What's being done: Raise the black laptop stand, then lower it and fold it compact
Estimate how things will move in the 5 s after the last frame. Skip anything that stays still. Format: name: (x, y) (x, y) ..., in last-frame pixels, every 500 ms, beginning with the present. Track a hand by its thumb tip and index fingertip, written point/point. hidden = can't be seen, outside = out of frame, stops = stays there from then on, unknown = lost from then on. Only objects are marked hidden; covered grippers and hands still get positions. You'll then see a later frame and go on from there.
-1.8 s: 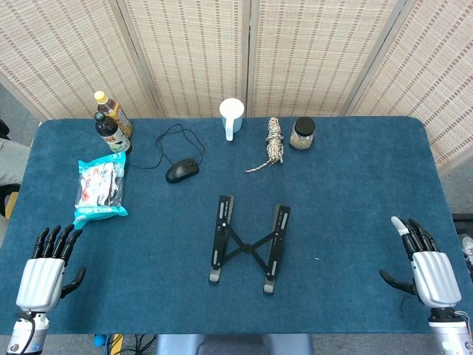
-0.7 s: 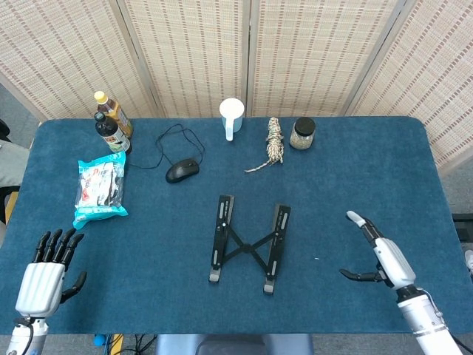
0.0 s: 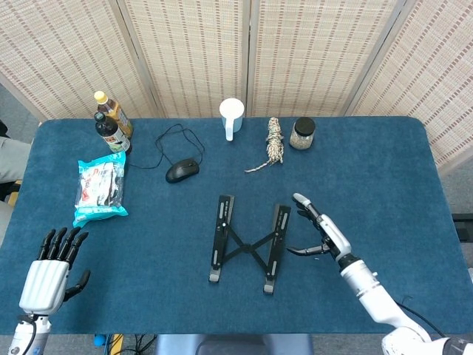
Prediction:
black folding laptop stand: (248, 243) (238, 245) (237, 248) (237, 250) stops
left robot hand: (89, 270)/(88, 233) (86, 271)/(85, 234) (91, 270)/(92, 233) (92, 269)/(93, 232) (89, 270)/(88, 233) (88, 271)/(87, 234) (87, 272)/(85, 235) (87, 272)/(86, 235) (90, 272)/(89, 235) (91, 272)/(90, 235) (100, 269)/(103, 232)
right robot hand: (287, 248)/(294, 195) (265, 246)/(265, 191) (275, 278)/(264, 214) (285, 304)/(268, 236) (281, 319)/(259, 249) (284, 323)/(261, 251) (280, 313)/(261, 245) (274, 311)/(255, 247) (273, 315)/(255, 254) (272, 315)/(256, 258) (277, 305)/(263, 245)

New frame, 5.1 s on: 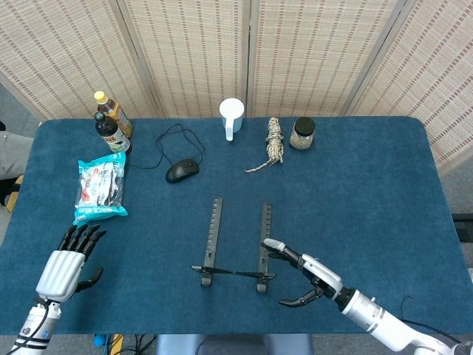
left robot hand: (102, 268)/(106, 231) (138, 271)/(149, 246) (165, 277)/(181, 250) (177, 283)/(193, 257) (186, 286)/(205, 256) (190, 292)/(211, 258) (191, 298)/(212, 267) (190, 297)/(211, 267) (184, 284)/(203, 252) (165, 261)/(178, 226) (151, 246)/(160, 210)
right robot hand: (279, 302)/(265, 241) (294, 294)/(282, 227) (296, 295)/(284, 227) (298, 295)/(287, 226) (301, 294)/(290, 226) (302, 293)/(292, 226) (301, 293)/(291, 225) (302, 292)/(292, 225) (300, 292)/(290, 226) (287, 289)/(274, 227) (269, 283)/(255, 224)

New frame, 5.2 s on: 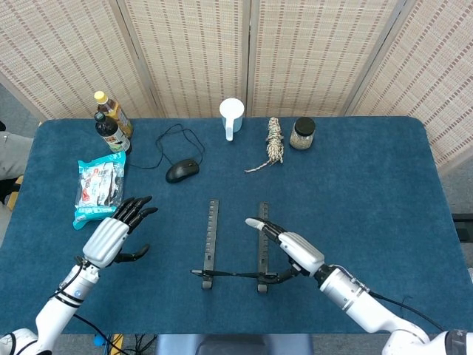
black folding laptop stand: (236, 254) (236, 251) (236, 246) (236, 246) (236, 246) (236, 246) (236, 246) (236, 246) (234, 245) (231, 243) (227, 240)
left robot hand: (149, 246)/(157, 209) (143, 243)/(152, 207) (146, 237)/(157, 204) (167, 236)/(185, 202) (186, 233)/(206, 199) (199, 230)/(218, 198) (201, 231)/(220, 197) (203, 231)/(221, 197) (203, 232)/(220, 198) (203, 233)/(221, 199) (206, 236)/(224, 201)
right robot hand: (258, 278)/(246, 220) (262, 246)/(259, 192) (281, 251)/(268, 198) (289, 265)/(263, 222) (286, 267)/(256, 230) (277, 265)/(248, 231) (269, 263)/(243, 231) (266, 262)/(239, 230) (262, 260)/(235, 229) (257, 258)/(229, 227) (248, 255)/(220, 222)

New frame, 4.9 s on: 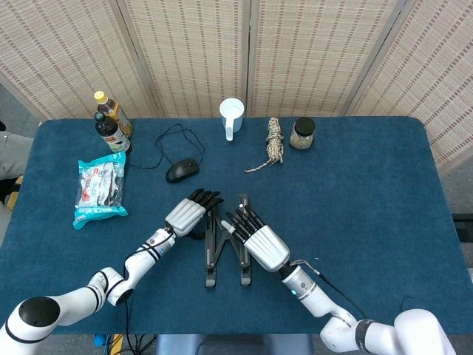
left robot hand: (205, 235)/(223, 200) (209, 237)/(227, 203) (193, 228)/(208, 192) (174, 219)/(186, 180) (169, 217)/(176, 178) (166, 217)/(172, 178) (165, 218)/(171, 178) (166, 218)/(172, 178) (166, 217)/(173, 177) (149, 219)/(155, 178) (128, 223)/(132, 181)
right robot hand: (250, 255)/(222, 222) (242, 255)/(212, 221) (248, 261)/(216, 227) (259, 276)/(214, 250) (242, 269)/(208, 255) (241, 266)/(201, 254) (240, 263)/(201, 251) (238, 261)/(205, 249) (235, 257)/(202, 241) (262, 246)/(232, 216) (302, 235)/(285, 192)

